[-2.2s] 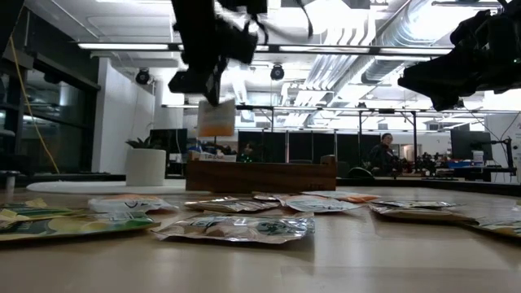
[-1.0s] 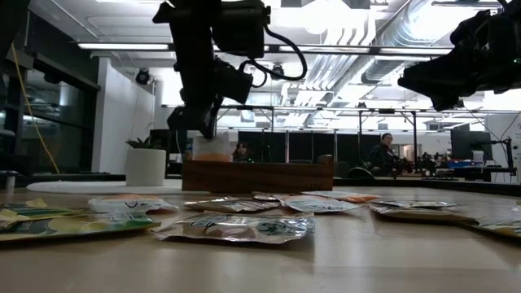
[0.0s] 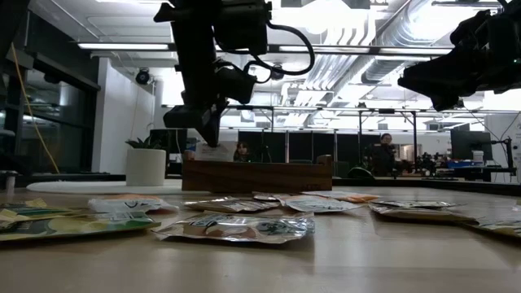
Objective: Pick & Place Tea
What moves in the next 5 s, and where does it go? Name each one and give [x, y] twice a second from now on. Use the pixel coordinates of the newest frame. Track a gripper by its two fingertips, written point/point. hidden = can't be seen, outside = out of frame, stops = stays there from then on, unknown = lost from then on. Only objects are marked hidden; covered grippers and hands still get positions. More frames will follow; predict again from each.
robot's left gripper: [213, 146]/[213, 146] [214, 143]/[207, 151] [213, 104]/[204, 108] [178, 49]/[167, 38] [149, 43]/[125, 7] [54, 94]/[94, 42] [140, 124]/[192, 85] [48, 110]/[49, 100] [31, 121]/outside outside [23, 138]/outside

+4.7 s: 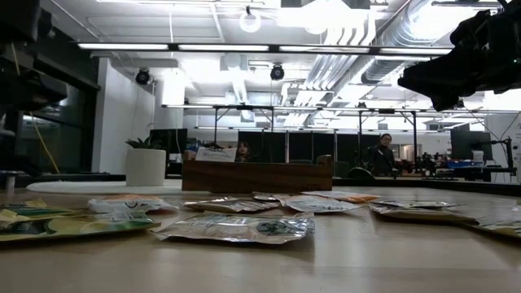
green and yellow tea packet: [33, 213] [33, 213] [28, 212] [24, 211] [20, 210] [15, 213] [9, 213] [49, 187] [140, 130] [219, 91] [250, 124]
green lemon and lime tea packet: [65, 227] [65, 227] [67, 227] [70, 228] [73, 228] [78, 228] stops
white and orange tea packet: [132, 204] [132, 204] [132, 204] [132, 204] [132, 204] [129, 205] [124, 205] [128, 205] [139, 205] [147, 204] [147, 204]
robot's left gripper: outside [40, 132]/outside [56, 152]/outside [38, 190]/outside [14, 228]/outside [6, 250]/outside outside [60, 164]/[60, 164] [155, 88]/[155, 88] [220, 81]/[220, 81] [260, 111]/[260, 111]

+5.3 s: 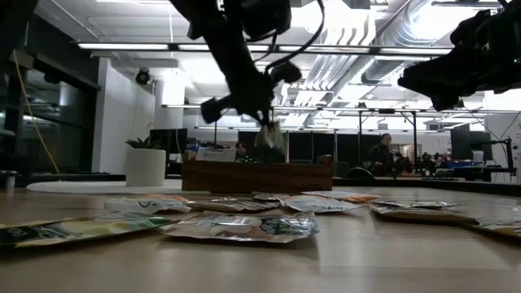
green and yellow tea packet: [269, 144] [268, 148] [253, 157] [254, 160] [257, 160] stops
robot's left gripper: [267, 129]/[266, 129] [265, 135]/[265, 135] [254, 145]/[254, 145] [257, 147]/[257, 147] [262, 147]/[256, 150] [263, 141]/[247, 146] [265, 130]/[250, 136] [269, 93]/[258, 101] [237, 87]/[229, 90] [193, 44]/[187, 46] outside

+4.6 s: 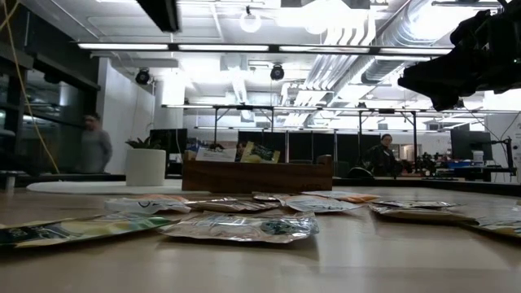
green lemon and lime tea packet: [77, 230] [77, 230] [77, 230] [77, 230] [77, 230] [77, 230] [79, 230] [82, 230] [83, 230] [79, 230] [98, 225]
robot's left gripper: [177, 32]/[171, 32] [70, 11]/outside [31, 120]/[45, 73] [13, 162]/[27, 127] [33, 117]/[46, 81] [16, 162]/[38, 126] outside/[12, 179] outside/[16, 189] outside/[5, 212] outside [31, 173]/[31, 173]

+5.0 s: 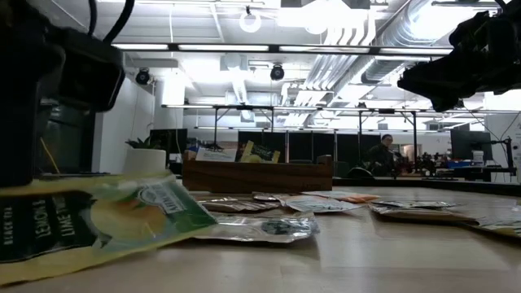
green lemon and lime tea packet: [98, 225] [123, 110] [177, 61] [217, 71] [218, 85] [219, 89] [233, 81] [245, 77] [247, 72] [251, 70] [254, 71]
robot's left gripper: [31, 173]/[31, 173] [52, 63]/[52, 63] [151, 25]/[151, 25] [185, 50]/[185, 50] [198, 65]/[198, 65] [218, 68]/[218, 68] [235, 50]/[235, 50] [238, 49]/[238, 49] [243, 47]/[243, 47] [246, 44]/[246, 44] [248, 43]/[248, 43]
robot's right gripper: [403, 75]/[398, 84] [403, 75]/[398, 84] [403, 63]/[397, 75] [418, 26]/[406, 44] [401, 14]/[392, 29] [356, 18]/[348, 34] [304, 40]/[301, 55] [271, 49]/[272, 64] [259, 41]/[259, 57] [263, 43]/[261, 57] [257, 42]/[255, 57]

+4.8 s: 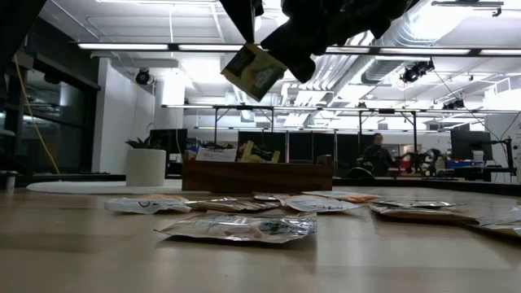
green lemon and lime tea packet: [254, 72] [255, 69] [255, 67] [257, 68] [262, 83] [267, 97] [265, 116] [262, 135] [260, 151] [260, 159] [258, 159]
robot's left gripper: [249, 43]/[249, 43] [248, 42]/[248, 42] [251, 41]/[251, 41] [252, 41]/[252, 41] [254, 42]/[252, 40] [243, 38]/[238, 33] [211, 48]/[208, 44] [199, 39]/[199, 27] [192, 36]/[192, 24] stops
robot's right gripper: [261, 44]/[259, 58] [254, 40]/[251, 54] [253, 39]/[251, 50] [251, 44]/[251, 45] [251, 49]/[251, 49] [261, 76]/[261, 76] [262, 82]/[262, 82] [267, 102]/[267, 102] [260, 132]/[260, 132] [262, 139]/[262, 139] [261, 138]/[261, 138]

